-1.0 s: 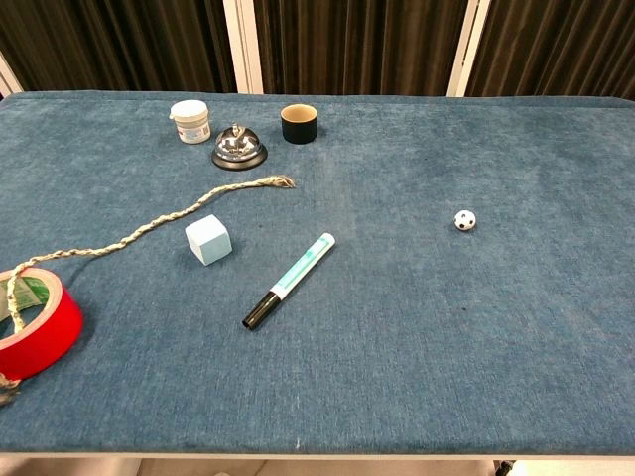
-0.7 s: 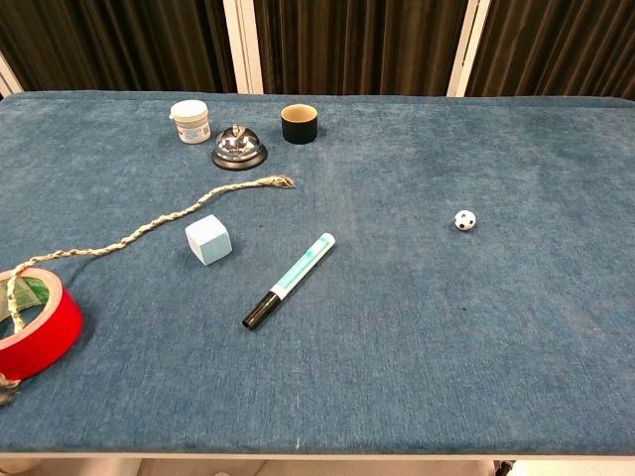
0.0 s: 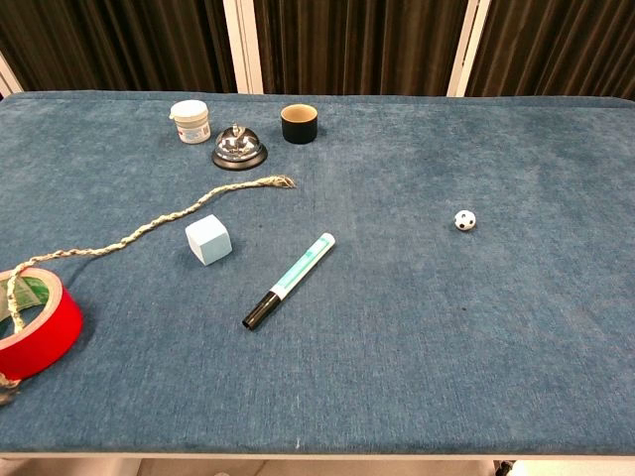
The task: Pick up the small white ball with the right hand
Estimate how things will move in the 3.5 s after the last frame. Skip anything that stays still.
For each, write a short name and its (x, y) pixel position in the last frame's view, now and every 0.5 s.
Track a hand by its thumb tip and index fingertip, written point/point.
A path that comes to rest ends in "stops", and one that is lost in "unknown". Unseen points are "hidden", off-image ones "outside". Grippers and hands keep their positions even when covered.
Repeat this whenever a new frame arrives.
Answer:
small white soccer ball: (465, 220) (465, 220) (465, 220) (465, 220) (465, 220) (463, 217) (455, 200) (401, 106)
five-fingered robot hand: outside (627, 205)/(606, 161) (520, 229)/(503, 197) (483, 227)/(471, 200) (467, 230)/(459, 208) (458, 227)/(453, 210) (448, 209)/(445, 193) (395, 117)/(390, 98)

